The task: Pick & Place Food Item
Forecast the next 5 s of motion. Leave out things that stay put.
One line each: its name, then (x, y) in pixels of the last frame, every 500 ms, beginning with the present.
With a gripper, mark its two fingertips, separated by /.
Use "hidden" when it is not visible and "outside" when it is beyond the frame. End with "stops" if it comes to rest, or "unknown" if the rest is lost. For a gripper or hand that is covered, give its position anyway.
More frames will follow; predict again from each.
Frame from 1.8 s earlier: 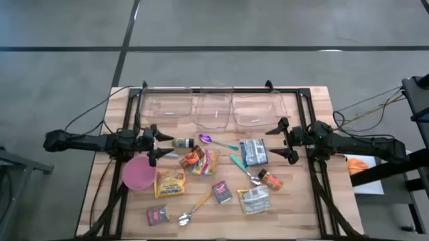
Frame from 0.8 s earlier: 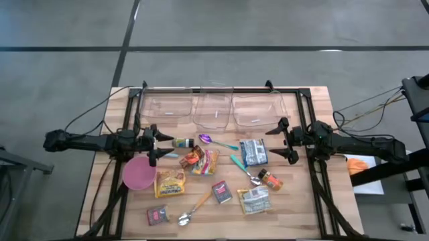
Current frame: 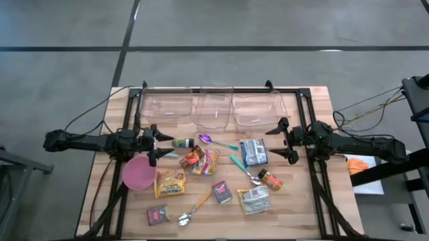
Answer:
robot's left gripper: (174, 139)/(174, 150) (174, 139)/(174, 150) (172, 130)/(171, 138) (170, 121)/(170, 128) (177, 114)/(180, 119) (176, 113)/(179, 116) (172, 122)/(176, 127) (172, 123)/(175, 130) stops
robot's right gripper: (268, 150)/(265, 135) (268, 150)/(265, 134) (268, 150)/(265, 135) (267, 146)/(265, 130) (273, 137)/(267, 128) (271, 133)/(273, 126) (269, 135)/(277, 132) (265, 137)/(275, 138) (258, 147)/(267, 145) (257, 147)/(266, 147) (252, 148)/(260, 147)

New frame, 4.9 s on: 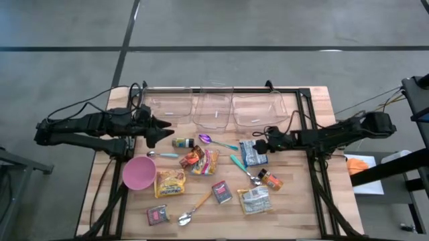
blue and white snack bag: (253, 153) (251, 155) (251, 154) (251, 148) (257, 127) (263, 110) (260, 112) (261, 115) stops
robot's right gripper: (253, 148)/(261, 147) (252, 149)/(256, 148) (253, 148)/(253, 148) (251, 141)/(251, 141) (262, 116)/(262, 116) (264, 101)/(265, 101) (260, 107)/(260, 107) (264, 110)/(264, 110) (265, 110)/(265, 110) (263, 112)/(267, 109) (263, 109)/(270, 105)

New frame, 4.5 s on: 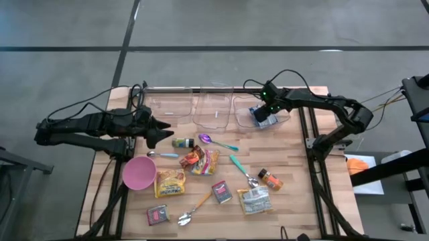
robot's left gripper: (171, 126)/(174, 133) (171, 126)/(174, 133) (178, 134)/(181, 142) (191, 145)/(192, 158) (195, 154)/(194, 169) (197, 166)/(196, 179) (204, 166)/(203, 178) (205, 167)/(204, 177) (206, 173)/(206, 173) (211, 174)/(211, 174) (212, 160)/(212, 160)
robot's right gripper: (263, 112)/(267, 109) (263, 109)/(270, 105) (260, 112)/(266, 106) (263, 114)/(268, 108) (262, 114)/(267, 108) (266, 113)/(271, 108) (268, 116)/(273, 110) (269, 117)/(273, 110) (269, 117)/(273, 110) (269, 118)/(272, 111) (268, 131)/(267, 121)

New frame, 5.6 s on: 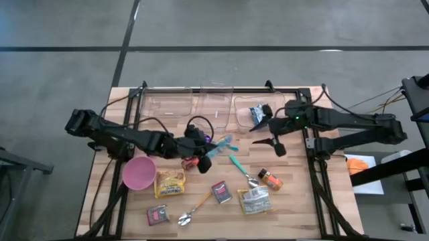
colorful striped candy bag: (219, 147) (222, 148) (223, 147) (222, 146) (222, 146) (223, 143) (231, 132) (248, 114) (255, 108) stops
robot's left gripper: (217, 146)/(217, 146) (220, 149)/(220, 149) (221, 146)/(221, 146) (221, 145)/(221, 145) (221, 146)/(221, 146) (221, 144)/(223, 147) stops
robot's right gripper: (252, 144)/(248, 134) (241, 147)/(237, 137) (234, 145)/(231, 135) (225, 147)/(222, 137) (223, 144)/(223, 143) (225, 143)/(225, 143) (235, 127)/(235, 127) (255, 100)/(255, 100) (257, 102)/(257, 102) (257, 112)/(257, 112) (258, 113)/(258, 113)

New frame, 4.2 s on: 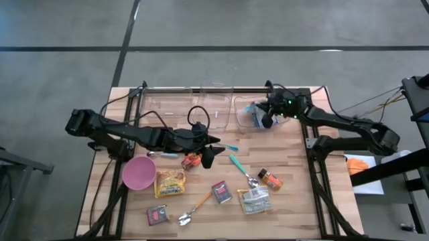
robot's right gripper: (256, 106)/(256, 106) (258, 112)/(258, 112) (258, 113)/(258, 113) (258, 114)/(258, 114) (258, 114)/(258, 114) (258, 114)/(258, 114) (258, 114)/(258, 114) (258, 114)/(258, 114) (256, 116)/(259, 112) (256, 117)/(260, 110) (256, 112)/(261, 106)

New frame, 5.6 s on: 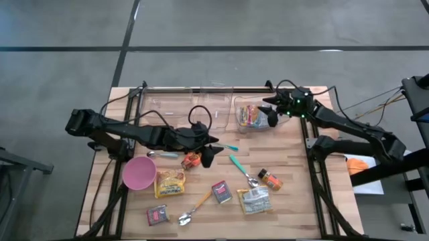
robot's left gripper: (219, 140)/(224, 149) (214, 147)/(218, 156) (188, 145)/(193, 154) (180, 153)/(184, 162) (186, 156)/(190, 164) (186, 155)/(192, 165) (185, 154)/(192, 165) (184, 156)/(190, 167) (185, 158)/(188, 164) (186, 167)/(187, 169) (194, 167)/(194, 169)
robot's right gripper: (258, 108)/(262, 101) (261, 114)/(263, 106) (263, 108)/(266, 101) (263, 105)/(266, 99) (262, 105)/(265, 100) (262, 105)/(265, 100) (262, 105)/(265, 100) (262, 105)/(265, 100) (262, 105)/(265, 100) (262, 106)/(265, 100) (261, 118)/(261, 108)

